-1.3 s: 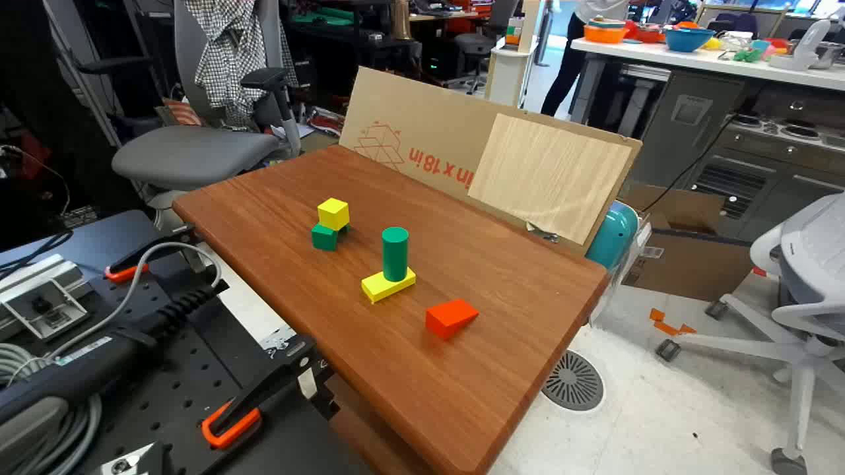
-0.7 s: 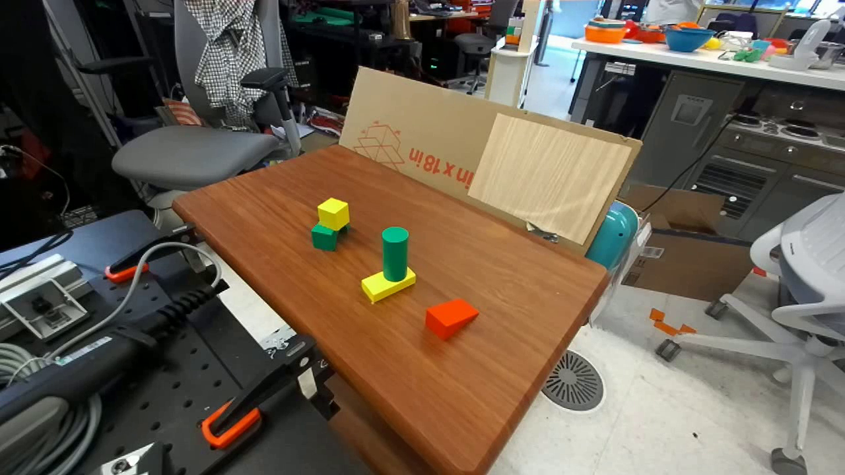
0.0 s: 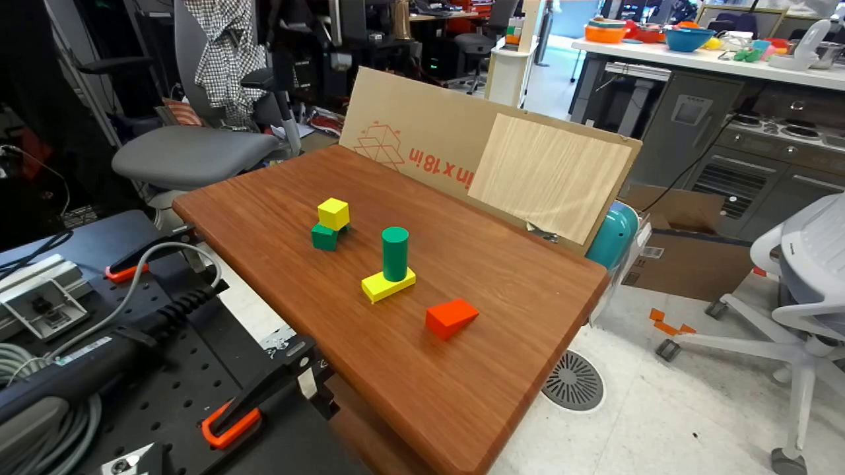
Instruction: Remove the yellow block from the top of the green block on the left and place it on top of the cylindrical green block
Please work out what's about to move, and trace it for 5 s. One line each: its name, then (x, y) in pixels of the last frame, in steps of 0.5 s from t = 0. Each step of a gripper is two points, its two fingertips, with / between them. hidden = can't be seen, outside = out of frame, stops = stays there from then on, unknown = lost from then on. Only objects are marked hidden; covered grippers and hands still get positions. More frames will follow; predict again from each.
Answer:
yellow cube: (334, 214) (334, 214) (334, 214) (334, 214) (334, 214) (332, 213) (331, 208) (344, 209) (358, 218) (368, 214) (373, 214)
gripper: (336, 96)/(289, 91) (353, 157)/(310, 146) (354, 183)/(311, 169) (347, 208)/(305, 193) (353, 211)/(310, 196) (344, 220)/(315, 209) (338, 220)/(323, 214) (355, 212)/(340, 205) (369, 238)/(355, 227) (382, 225)/(368, 214) (372, 230)/(360, 218)

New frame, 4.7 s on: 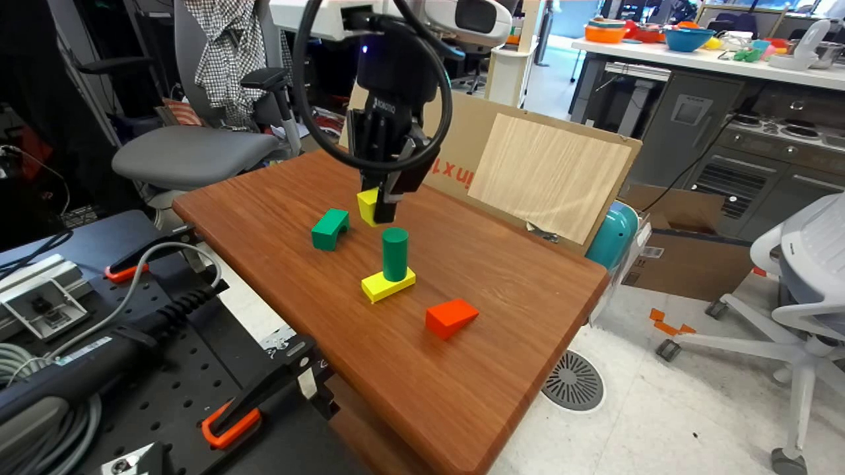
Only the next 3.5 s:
yellow cube: (374, 206) (372, 222) (394, 215) stops
gripper: (383, 221)/(370, 210) (377, 239)/(365, 226) (405, 228)/(393, 216) (403, 234)/(391, 222) (400, 232)/(388, 221) (407, 234)/(381, 210) (425, 195)/(387, 171) (409, 100)/(369, 100)

